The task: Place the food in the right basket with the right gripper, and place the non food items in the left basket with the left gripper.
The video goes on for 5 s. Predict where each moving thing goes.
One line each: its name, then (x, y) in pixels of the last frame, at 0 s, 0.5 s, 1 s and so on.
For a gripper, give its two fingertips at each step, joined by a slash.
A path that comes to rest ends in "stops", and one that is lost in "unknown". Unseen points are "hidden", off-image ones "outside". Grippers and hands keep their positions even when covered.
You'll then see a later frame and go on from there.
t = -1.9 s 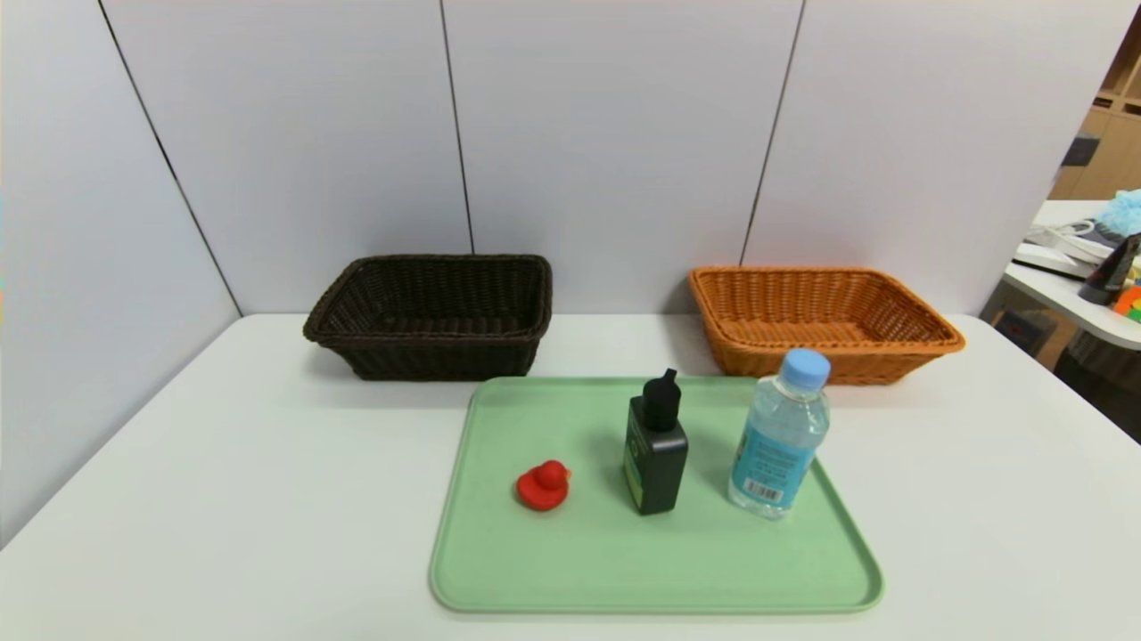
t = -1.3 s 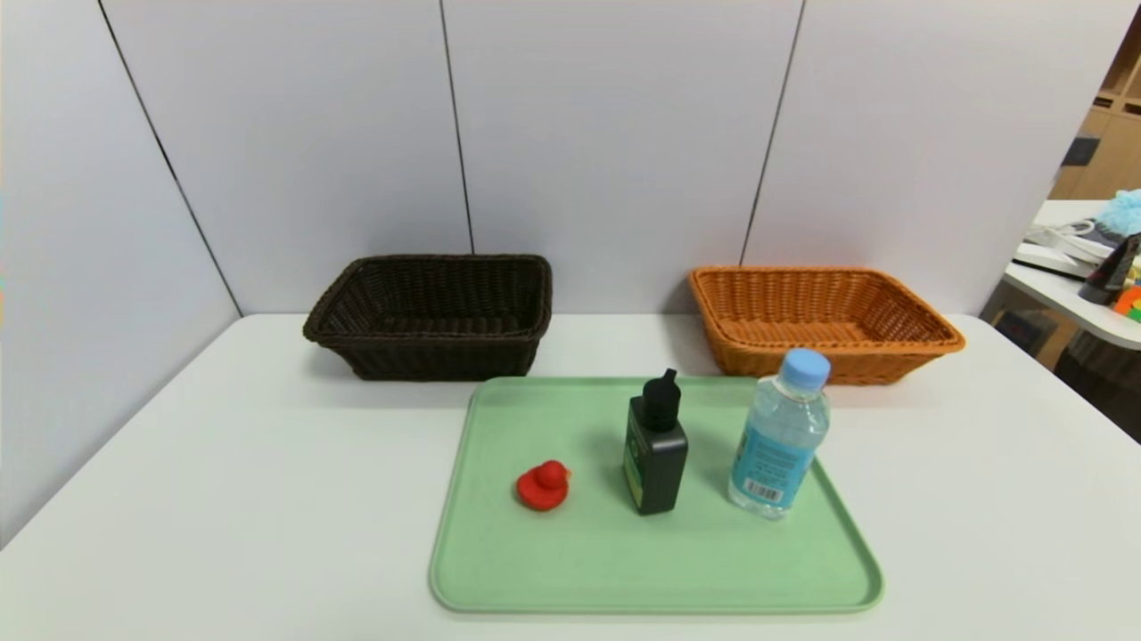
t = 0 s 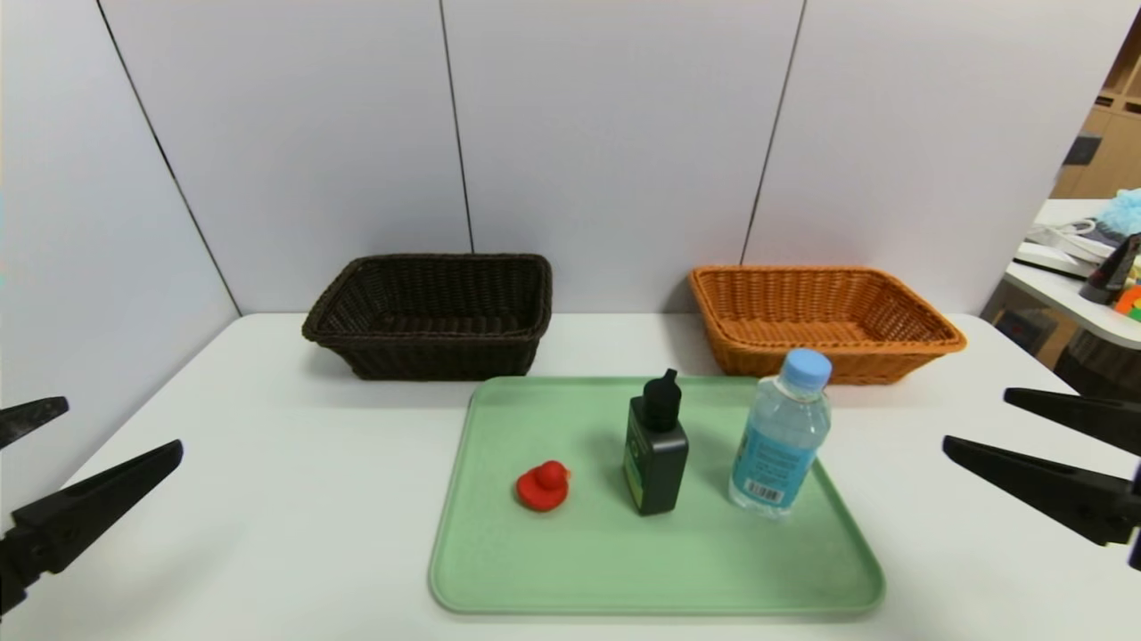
clear water bottle with blue label: (779, 440) (781, 440) (782, 440) (782, 440) (782, 441) (781, 441) (779, 439) (777, 436) (777, 436) (754, 441) (727, 447)
robot's left gripper: (52, 394)/(167, 426) (156, 362)/(256, 383) (187, 368)/(282, 387) (192, 370)/(285, 390) stops
robot's right gripper: (958, 423)/(1028, 379) (795, 434)/(857, 396) (759, 466)/(816, 424) (750, 455)/(809, 416) (742, 447)/(800, 410) (738, 448)/(795, 413) (752, 444)/(787, 422) (761, 456)/(787, 438) (763, 462)/(789, 444) (760, 443)/(786, 424) (758, 450)/(787, 429)

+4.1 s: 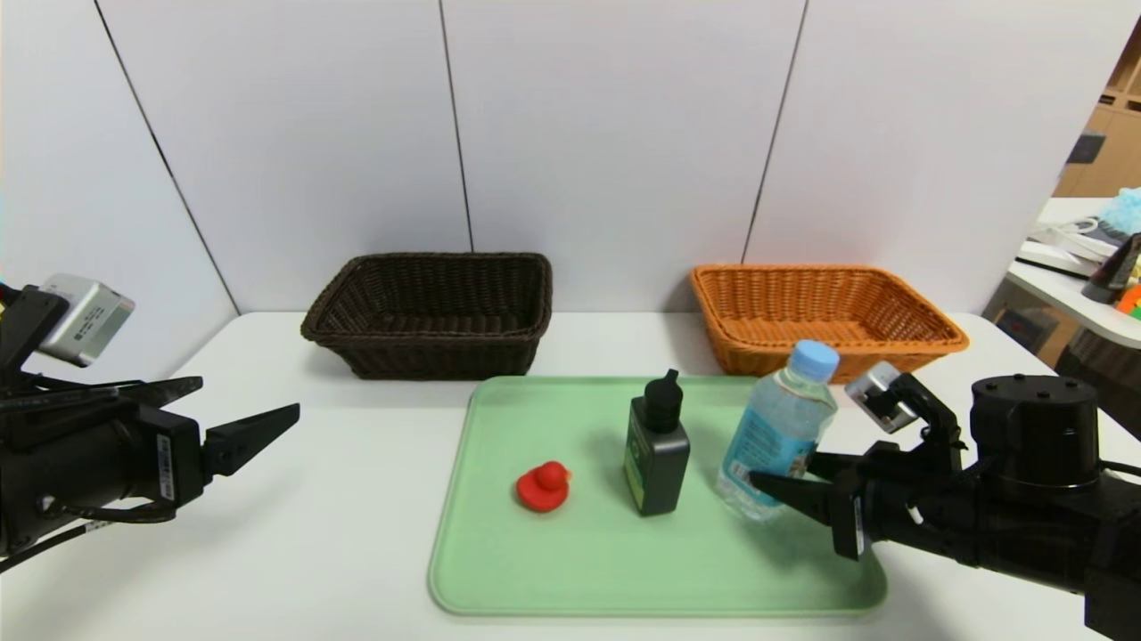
clear water bottle with blue label: (777, 436) (751, 442) (724, 447) stops
robot's right gripper: (763, 462)/(789, 444) (761, 443)/(787, 424) (756, 452)/(788, 428) (742, 447)/(790, 409) (725, 402)/(785, 363) (727, 407)/(793, 369) (690, 419)/(756, 379) (688, 428)/(753, 387) (682, 435)/(746, 394) stops

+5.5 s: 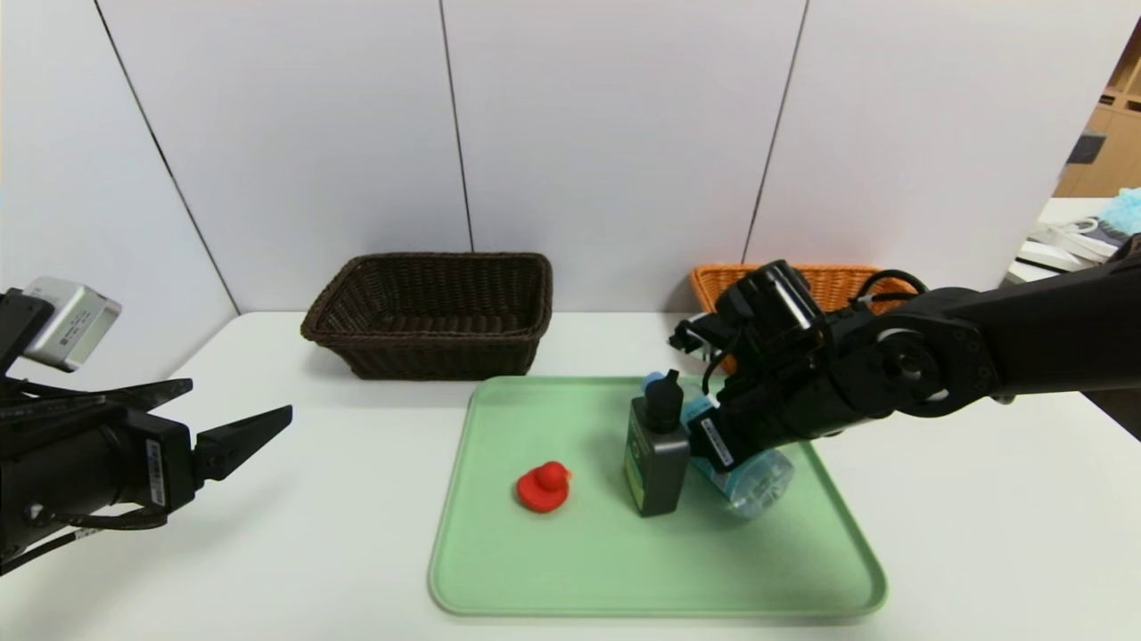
robot's left gripper: (184, 376)/(282, 397) (178, 375)/(277, 396) (170, 380)/(271, 401) (164, 388)/(266, 410) (155, 387)/(259, 410) stops
robot's right gripper: (689, 430)/(722, 408) (695, 434)/(725, 414) (714, 400)/(730, 389) (747, 393)/(749, 392) (745, 389)/(746, 388) (722, 411)/(766, 382) (713, 417)/(775, 375) (709, 424)/(776, 378) (695, 437)/(762, 391) (686, 447)/(751, 402) (684, 453)/(749, 409)

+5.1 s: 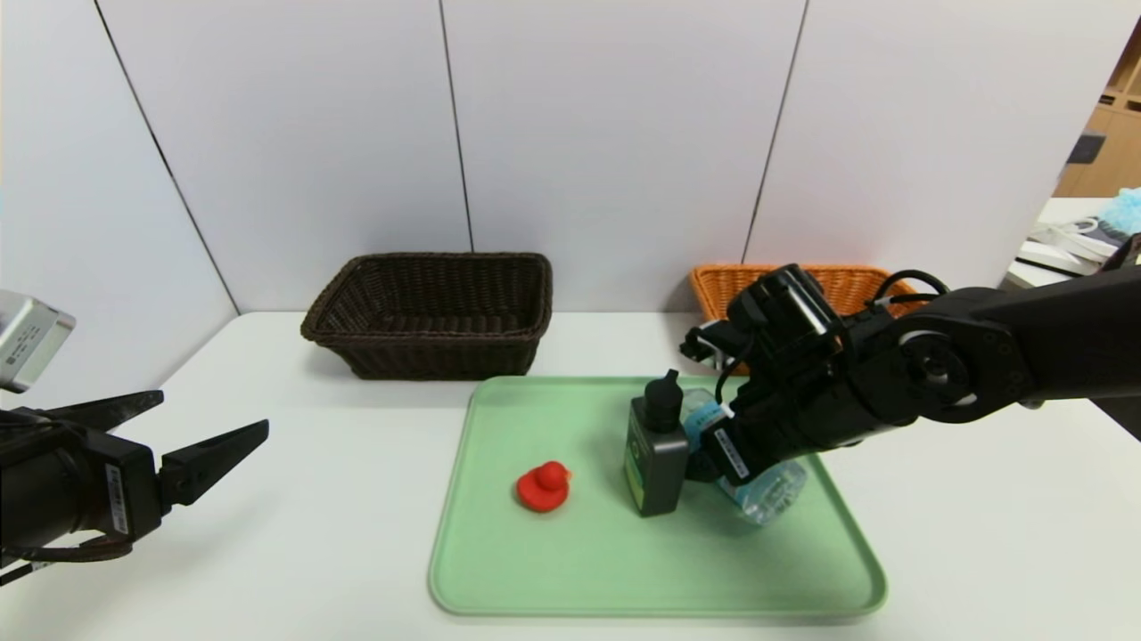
clear water bottle with blue label: (735, 450) (735, 450) (735, 451) (735, 452) (736, 434) (735, 387) (735, 341) (749, 297) (773, 256) (795, 224) (810, 234)
robot's right gripper: (684, 453)/(749, 409) (684, 456)/(748, 412) (696, 448)/(736, 421) (701, 445)/(732, 424) (706, 441)/(737, 420) (710, 437)/(742, 416) (712, 374)/(748, 355) (701, 223)/(743, 218) (746, 170)/(785, 185) (773, 176)/(803, 203) (803, 169)/(824, 204)

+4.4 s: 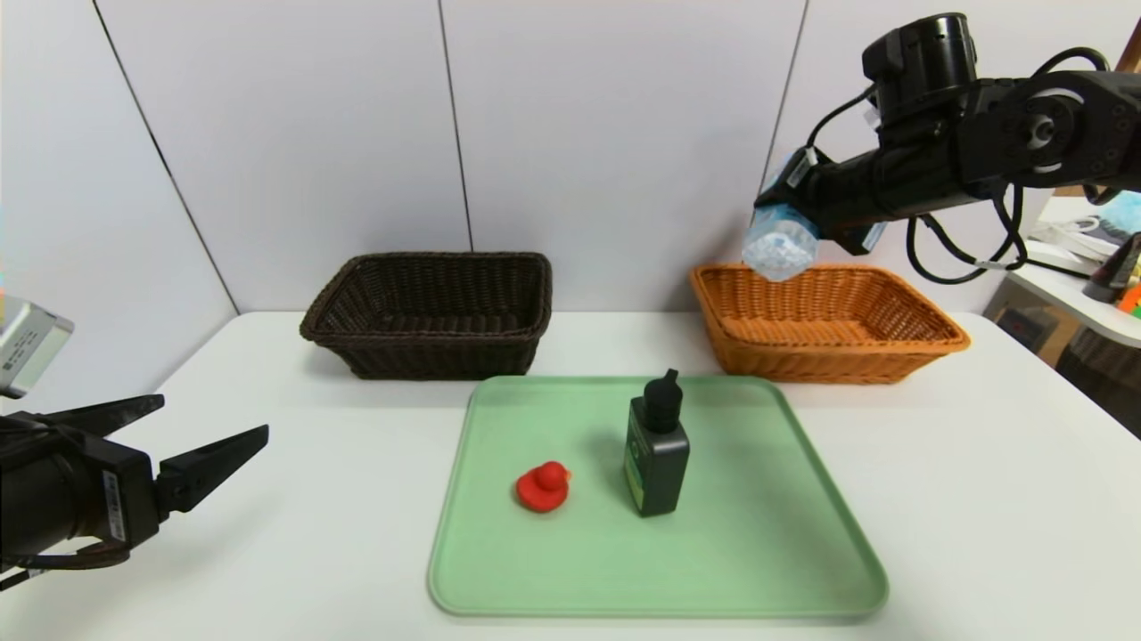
clear water bottle with blue label: (792, 223) (807, 232) (822, 241) (826, 252) (824, 272) (815, 297) (800, 306) (779, 313) stops
robot's left gripper: (154, 390)/(257, 414) (154, 390)/(257, 414) (153, 387)/(256, 410) (151, 387)/(255, 410) (150, 384)/(255, 408) (149, 382)/(254, 405) (150, 385)/(254, 409) (149, 384)/(254, 407) (148, 379)/(253, 402) (134, 390)/(241, 415) (96, 401)/(209, 430)
robot's right gripper: (770, 181)/(802, 205) (796, 166)/(819, 200) (814, 200)/(833, 235) (821, 216)/(835, 251) (819, 238)/(833, 273) (810, 266)/(823, 300) (811, 273)/(826, 308) (808, 259)/(830, 315) (806, 194)/(839, 265) (828, 111)/(901, 189) (884, 173)/(1000, 199)

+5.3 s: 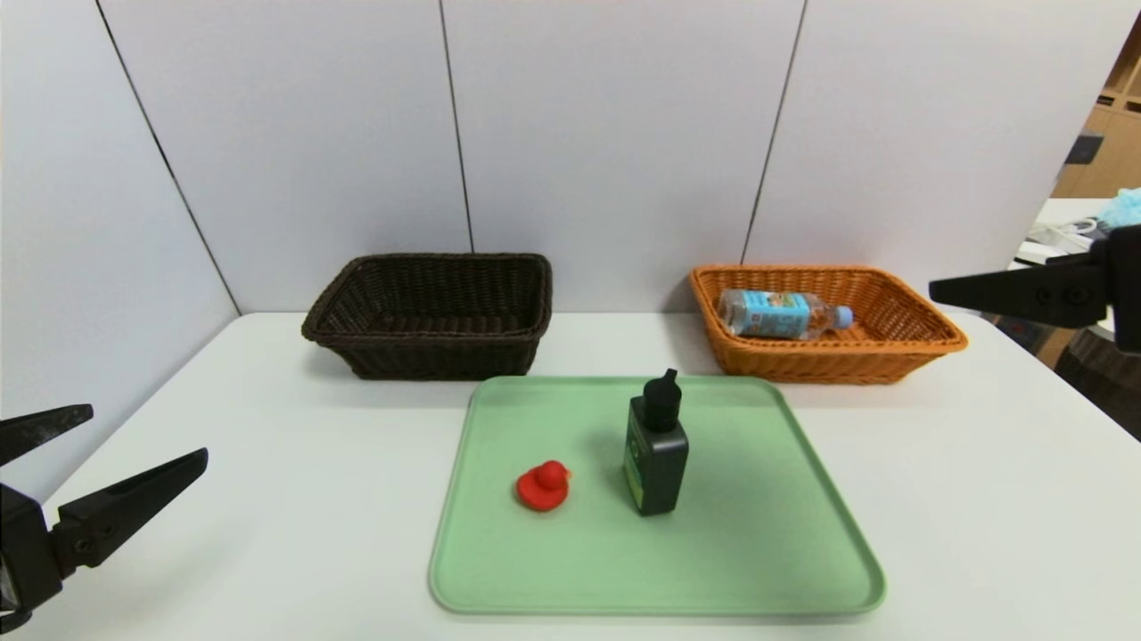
robot's left gripper: (83, 399)/(198, 432) (156, 396)/(255, 448) (283, 377)/(372, 431) (419, 412)/(496, 488) (476, 401)/(550, 465) (485, 433)/(554, 493) (505, 453)/(572, 518) (527, 457)/(594, 523) stops
robot's right gripper: (946, 251)/(1068, 233) (1022, 293)/outside (1019, 265)/(1137, 251) (1034, 228)/outside (1057, 174)/outside (1042, 171)/outside (1035, 166)/outside (1034, 167)/outside (1036, 170)/outside stops

